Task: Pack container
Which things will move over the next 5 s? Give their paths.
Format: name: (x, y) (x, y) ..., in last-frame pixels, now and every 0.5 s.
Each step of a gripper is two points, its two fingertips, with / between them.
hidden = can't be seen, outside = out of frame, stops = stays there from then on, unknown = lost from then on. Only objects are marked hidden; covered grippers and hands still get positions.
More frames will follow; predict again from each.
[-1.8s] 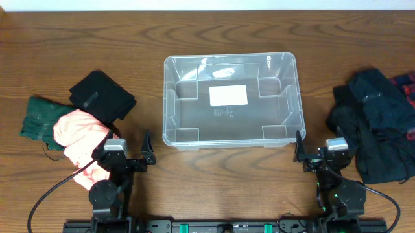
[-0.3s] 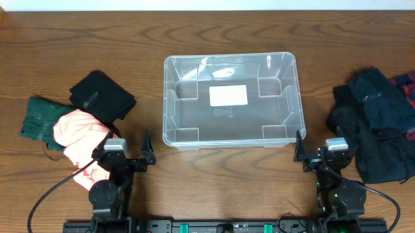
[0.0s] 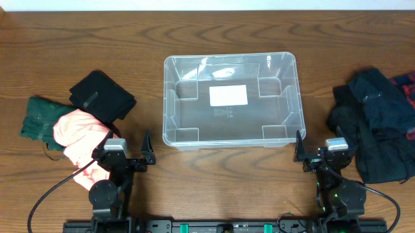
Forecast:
navy taped garment: (383, 100) (383, 100) (383, 100) (383, 100) (383, 100) (383, 100) (356, 77) (291, 66) (219, 86) (213, 102) (213, 102)
left gripper: (110, 131)/(147, 131) (110, 131)/(147, 131) (88, 129)/(137, 128) (88, 114)/(118, 128) (90, 104)/(107, 127) (93, 103)/(108, 126) stops
right gripper: (298, 131)/(338, 129) (298, 131)/(338, 129) (317, 106)/(363, 105) (331, 96)/(363, 97) (344, 91)/(367, 94) (354, 95)/(370, 97) (337, 72)/(347, 73) (279, 62)/(287, 60) (209, 86)/(215, 79) (208, 99)/(215, 87) (275, 108)/(291, 102)

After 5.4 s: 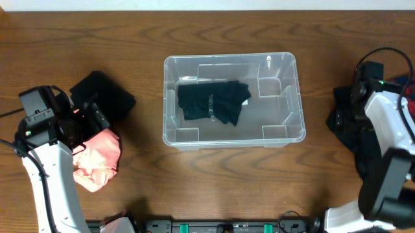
large black garment: (374, 131) (374, 131) (350, 100) (252, 72) (233, 113) stops
right gripper: (338, 120)/(363, 122) (348, 124)/(360, 126) (340, 94)/(347, 96) (259, 91)/(263, 83) (237, 114)/(242, 106) (248, 99)/(251, 84) (244, 108)/(250, 96) (221, 126)/(226, 119) (242, 112)/(246, 102) (329, 86)/(331, 65) (357, 109)/(371, 101)

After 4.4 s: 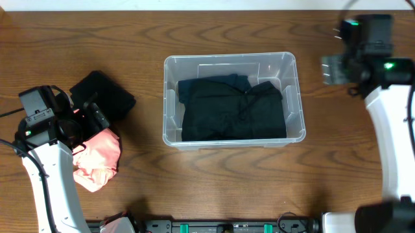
red plaid shirt: hidden hidden (401, 112) (403, 109) (403, 106) (389, 79) (337, 52) (257, 82) (241, 89) (241, 90) (242, 93)
left gripper: (93, 103)/(108, 126) (93, 103)/(108, 126) (93, 103)/(108, 126) (93, 103)/(108, 126) (93, 103)/(108, 126) (93, 103)/(108, 126) (93, 103)/(108, 126) (93, 103)/(108, 126) (93, 103)/(108, 126) (93, 103)/(108, 126) (87, 109)/(97, 130)
right gripper: (323, 82)/(323, 58) (351, 105)/(363, 94) (379, 124)/(399, 124) (394, 128)/(408, 126) (395, 125)/(406, 126) (377, 101)/(384, 99) (322, 79)/(327, 73) (253, 108)/(257, 102) (234, 100)/(237, 91) (230, 100)/(230, 88) (240, 106)/(237, 90)

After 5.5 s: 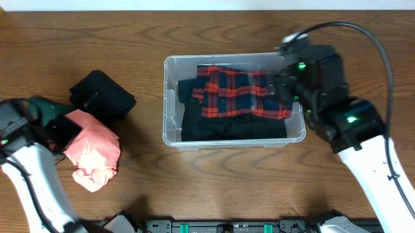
clear plastic bin: (233, 100) (233, 100) (233, 100) (233, 100) (233, 100) (233, 100) (233, 100) (233, 100) (229, 100) (222, 100) (221, 100)
large black garment: (233, 111) (233, 111) (233, 111) (233, 111) (233, 111) (233, 111) (233, 111) (233, 111) (230, 111) (223, 111) (223, 111)
red plaid shirt: (242, 93) (242, 93) (242, 93) (242, 93) (242, 93) (242, 93) (242, 93) (243, 93) (240, 93) (233, 93) (233, 93)
pink garment: (88, 149) (91, 148) (101, 139) (146, 99) (206, 94) (201, 108) (199, 108) (197, 109) (191, 109) (182, 108) (181, 107)
left gripper: (71, 122)/(71, 140) (83, 133)/(73, 156) (97, 132)/(95, 139) (147, 99)/(144, 109) (210, 92)/(206, 105) (211, 102)/(211, 114) (218, 101)/(214, 115) (225, 101)/(218, 116) (222, 96)/(215, 114) (211, 88)/(206, 110) (106, 68)/(114, 91)
right gripper: (272, 97)/(271, 76) (292, 100)/(290, 74) (299, 98)/(298, 72) (326, 91)/(330, 65) stops

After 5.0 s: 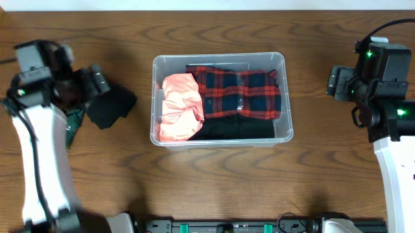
small black taped garment: (103, 98) (103, 98) (106, 98) (124, 96) (184, 89) (203, 97) (213, 108) stops
green taped garment: (52, 123) (52, 123) (52, 123) (52, 123) (52, 123) (52, 123) (52, 123) (52, 123) (52, 123) (69, 103) (91, 77)
left gripper: (99, 67)/(108, 89) (98, 85)/(102, 104) (101, 90)/(102, 106) (113, 95)/(114, 104) (175, 87)/(173, 99) (192, 89)/(192, 103) (200, 93)/(201, 108) (136, 91)/(132, 112) (54, 102)/(49, 124) (59, 92)/(54, 110) (85, 77)/(82, 90)

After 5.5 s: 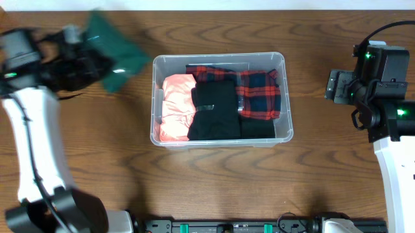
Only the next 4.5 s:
green taped garment: (113, 52) (231, 86) (255, 101) (256, 104) stops
left gripper: (112, 61)/(109, 70) (227, 91)/(222, 100) (259, 105)/(254, 118) (213, 95)/(214, 113) (154, 80)/(159, 104) (106, 67)/(116, 95) (105, 69)/(116, 98) (97, 105)/(120, 123) (85, 158)/(130, 156) (90, 169)/(134, 167)
right gripper: (325, 98)/(331, 71) (325, 98)/(331, 71) (325, 98)/(331, 71) (303, 101)/(305, 78) (275, 105)/(273, 88) (255, 104)/(250, 88) (278, 89)/(274, 65) (305, 111)/(321, 94) (311, 146)/(353, 145) (310, 161)/(351, 160)

